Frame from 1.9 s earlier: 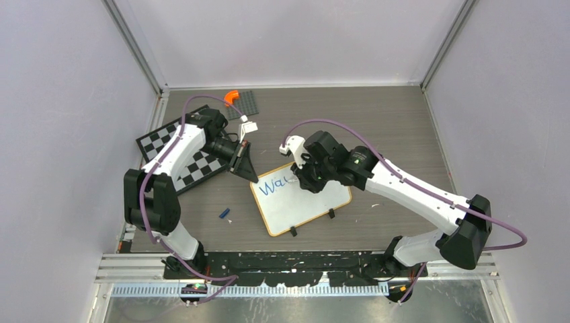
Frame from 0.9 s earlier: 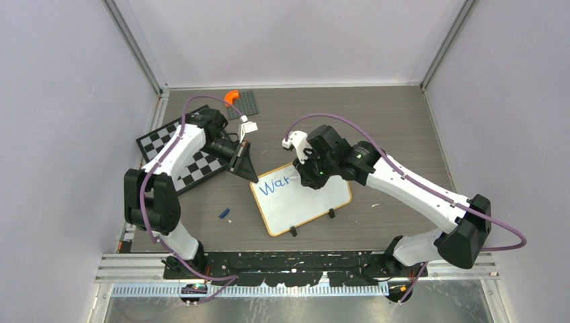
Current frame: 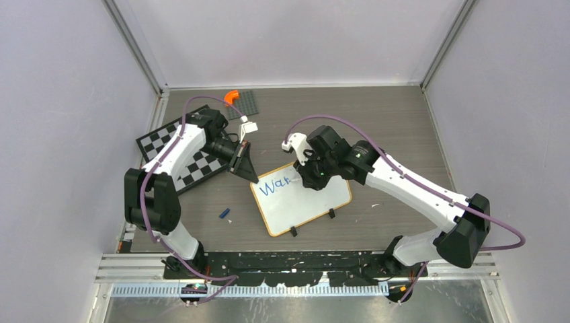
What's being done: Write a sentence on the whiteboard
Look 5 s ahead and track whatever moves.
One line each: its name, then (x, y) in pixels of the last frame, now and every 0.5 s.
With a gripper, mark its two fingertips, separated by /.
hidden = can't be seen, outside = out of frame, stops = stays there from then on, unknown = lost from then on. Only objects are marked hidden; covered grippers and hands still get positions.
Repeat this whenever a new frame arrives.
white marker pen: (304, 178) (306, 175) (308, 177) (309, 173) (312, 174) (314, 177) (320, 170) stops
robot's left gripper: (258, 181)/(259, 181) (258, 181)/(259, 181) (258, 181)/(259, 182) (258, 182)/(259, 182) (258, 181)/(259, 182) (259, 182)/(259, 182) (258, 181)/(259, 181) (255, 168)/(256, 169) (255, 166)/(259, 171) (274, 168)/(277, 171) (290, 170)/(290, 170)
robot's right gripper: (306, 184)/(308, 181) (308, 179)/(310, 177) (310, 182)/(312, 180) (311, 176)/(313, 174) (314, 180)/(316, 177) (316, 184)/(318, 181) (320, 177)/(322, 175) stops

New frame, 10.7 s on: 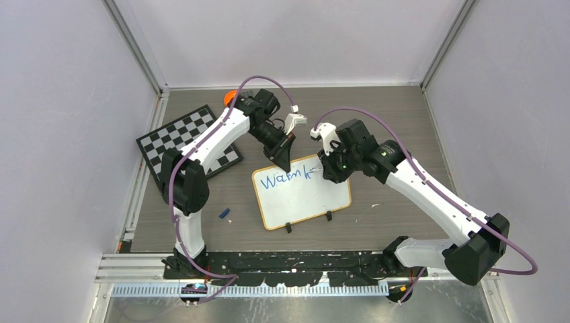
robot's right gripper: (326, 176)/(328, 173) (328, 180)/(330, 178) (331, 179)/(333, 177) (334, 175)/(336, 173) (332, 177)/(334, 175) (333, 175)/(335, 173) (330, 177)/(333, 175) (331, 178)/(333, 176) (333, 175)/(335, 173) (333, 173)/(335, 171) (336, 178)/(339, 176)

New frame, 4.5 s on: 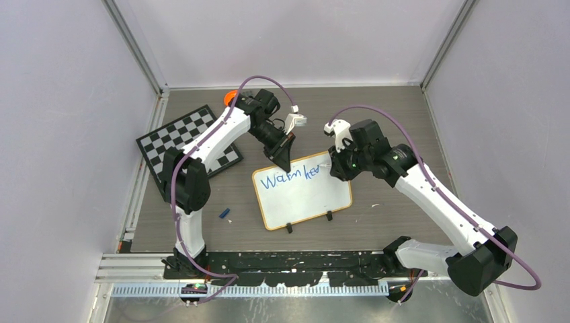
robot's right gripper: (333, 172)/(335, 171) (336, 178)/(339, 176) (335, 173)/(337, 171) (336, 173)/(339, 171) (338, 180)/(341, 178) (338, 177)/(340, 175) (339, 173)/(342, 171) (342, 174)/(344, 172) (341, 172)/(344, 170) (347, 170)/(349, 168) (342, 168)/(345, 166)

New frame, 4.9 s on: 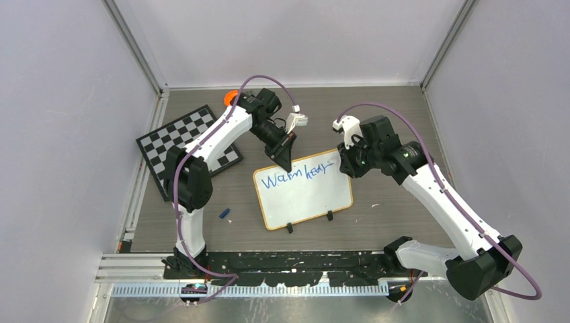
white marker pen: (343, 163) (344, 168) (345, 170) (347, 167) (350, 164) (348, 163) (348, 165) (350, 167) (348, 169) (345, 172) (324, 183)
robot's left gripper: (291, 170)/(292, 171) (291, 170)/(292, 171) (291, 170)/(291, 171) (291, 170)/(291, 171) (291, 171)/(291, 171) (291, 171)/(291, 171) (291, 171)/(291, 171) (291, 171)/(291, 171) (291, 170)/(291, 171) (290, 167)/(295, 173) (254, 160)/(261, 165)
robot's right gripper: (342, 169)/(345, 167) (343, 169)/(345, 167) (345, 177)/(347, 175) (347, 173)/(350, 171) (351, 170)/(353, 168) (348, 169)/(350, 167) (348, 173)/(351, 171) (351, 174)/(354, 172) (348, 178)/(350, 176) (345, 179)/(348, 177) (325, 187)/(327, 185)

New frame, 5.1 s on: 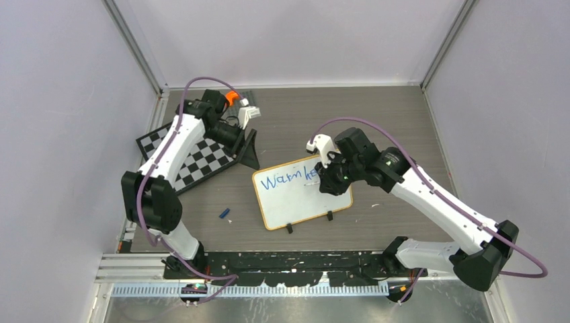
yellow-framed whiteboard: (303, 189) (303, 188) (302, 184) (297, 177) (292, 171) stops
white marker pen: (320, 185) (322, 184) (327, 184) (326, 185) (317, 182) (302, 181) (289, 186) (286, 188) stops
robot's left gripper: (253, 163)/(260, 167) (282, 167)/(288, 173) (295, 172)/(296, 172) (287, 165)/(287, 165) (270, 154)/(277, 160) (253, 158)/(260, 162) (256, 164)/(260, 166) (259, 167)/(261, 168) stops
robot's right gripper: (322, 189)/(324, 186) (325, 190)/(327, 187) (329, 191)/(331, 188) (329, 192)/(331, 189) (319, 187)/(321, 184) (306, 186)/(308, 183) (290, 192)/(292, 189) (286, 193)/(288, 190) stops

